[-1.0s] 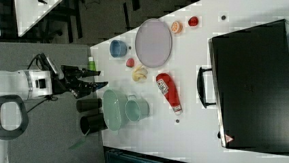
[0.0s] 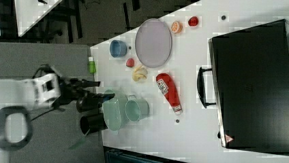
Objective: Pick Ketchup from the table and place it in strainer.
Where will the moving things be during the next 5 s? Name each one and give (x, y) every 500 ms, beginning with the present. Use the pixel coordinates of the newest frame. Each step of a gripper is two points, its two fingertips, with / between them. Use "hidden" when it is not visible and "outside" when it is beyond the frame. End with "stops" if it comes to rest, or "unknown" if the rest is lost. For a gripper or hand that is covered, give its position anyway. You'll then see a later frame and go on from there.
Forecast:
red ketchup bottle: (169, 92) (169, 92) (169, 92) (169, 92) (168, 92) (160, 91) (148, 92) (124, 99) (99, 106) (100, 107) (106, 107)
black two-finger gripper: (100, 84)/(115, 95) (138, 85)/(146, 84) (145, 87)/(156, 81) (154, 91)/(166, 84) (164, 96)/(175, 90) (158, 95)/(169, 91) (147, 96)/(158, 93) (124, 102)/(133, 100) (100, 108)/(109, 107) (100, 110)/(108, 109) (98, 107)/(108, 109)

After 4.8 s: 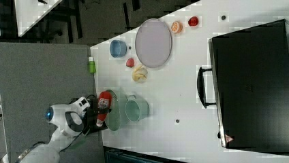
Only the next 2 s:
red ketchup bottle: (103, 107) (109, 107) (115, 108) stops
black two-finger gripper: (103, 111)/(111, 110) (92, 102)/(103, 107) (82, 94)/(94, 104) (81, 93)/(88, 112) (80, 92)/(85, 117)

